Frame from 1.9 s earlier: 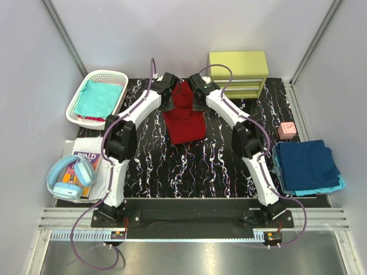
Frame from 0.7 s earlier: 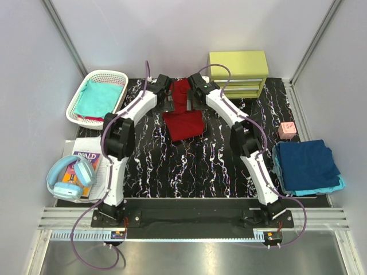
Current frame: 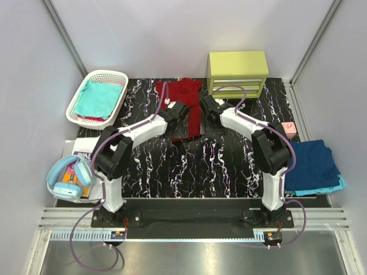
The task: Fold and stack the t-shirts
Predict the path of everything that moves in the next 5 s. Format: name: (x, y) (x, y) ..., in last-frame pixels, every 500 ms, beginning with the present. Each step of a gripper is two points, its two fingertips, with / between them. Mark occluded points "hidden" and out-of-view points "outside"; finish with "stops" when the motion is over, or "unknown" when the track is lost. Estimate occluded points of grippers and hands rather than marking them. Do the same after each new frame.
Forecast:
left gripper: (186, 137)/(171, 138) (176, 116)/(171, 116) (175, 115)/(172, 115) (173, 108)/(170, 109) (169, 104)/(167, 105) (166, 113)/(163, 113) (168, 130)/(154, 132) (171, 123)/(163, 125) (174, 116)/(171, 117) (173, 119)/(170, 120) (169, 107)/(166, 108)
right gripper: (202, 134)/(218, 134) (204, 141)/(219, 141) (206, 143)/(220, 143) (208, 147)/(223, 147) (209, 150)/(224, 150) (209, 151)/(224, 151) (205, 147)/(220, 147) (206, 151)/(221, 151) (208, 155)/(223, 155) (208, 155)/(223, 155) (210, 160)/(225, 160)

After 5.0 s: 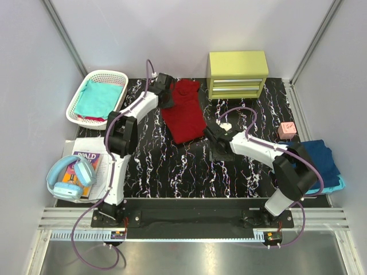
red t-shirt: (183, 109) (183, 109) (183, 109) (183, 109) (183, 109) (183, 115) (182, 130) (182, 151) stops
left gripper: (169, 107)/(166, 107) (162, 103)/(159, 104) (173, 125)/(163, 126) (180, 128)/(167, 130) (182, 130)/(173, 131) (175, 138)/(172, 139) (167, 155)/(164, 155) (163, 178)/(160, 178) (166, 172)/(152, 175) (166, 189)/(152, 191) (173, 192)/(159, 193)
right gripper: (210, 160)/(225, 160) (213, 162)/(228, 162) (202, 144)/(217, 144) (192, 128)/(207, 128) (191, 128)/(201, 128) (194, 137)/(197, 137) (192, 155)/(195, 155) (191, 180)/(195, 180) (187, 171)/(202, 170) (205, 185)/(219, 184) (200, 186)/(215, 185)

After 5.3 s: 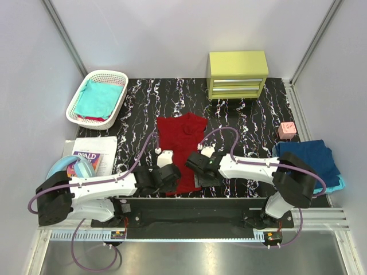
red t-shirt: (182, 152) (182, 152) (182, 152) (182, 152) (182, 152) (182, 152) (182, 152) (181, 150) (181, 145) (181, 140) (181, 133)
left gripper: (176, 191)/(162, 192) (176, 191)/(161, 192) (177, 193)/(162, 194) (177, 194)/(162, 195) (176, 195)/(162, 197) (175, 196)/(162, 197) (172, 197)/(165, 197) (173, 191)/(170, 191) (173, 176)/(170, 177) (169, 150)/(166, 151) (167, 124)/(165, 125)
right gripper: (197, 187)/(212, 186) (187, 184)/(202, 183) (190, 189)/(205, 188) (192, 192)/(207, 190) (192, 192)/(206, 191) (192, 192)/(206, 190) (196, 190)/(203, 190) (197, 185)/(201, 185) (197, 170)/(200, 170) (194, 144)/(198, 144) (191, 119)/(194, 119)

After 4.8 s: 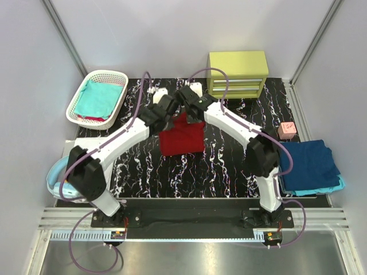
red t-shirt: (182, 135) (180, 128) (179, 121) (179, 115) (179, 114) (180, 114) (180, 115) (182, 123) (183, 147) (184, 165) (184, 166)
left gripper: (168, 127)/(165, 128) (166, 117)/(163, 118) (164, 107)/(162, 107) (163, 101)/(161, 102) (169, 103)/(158, 105) (169, 110)/(160, 112) (168, 119)/(165, 119) (170, 132)/(167, 133) (170, 157)/(167, 158) (174, 167)/(166, 168) (178, 156)/(165, 158)
right gripper: (191, 121)/(194, 121) (190, 114)/(193, 114) (188, 108)/(191, 108) (190, 101)/(193, 101) (190, 101)/(202, 101) (190, 109)/(200, 109) (191, 120)/(195, 120) (194, 130)/(197, 130) (197, 153)/(200, 153) (192, 162)/(200, 161) (186, 151)/(200, 150)

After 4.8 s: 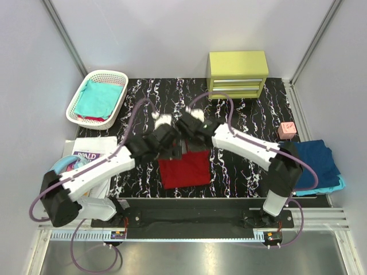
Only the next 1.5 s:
right gripper: (185, 152)/(200, 151) (187, 150)/(201, 148) (191, 151)/(205, 150) (194, 153)/(208, 152)

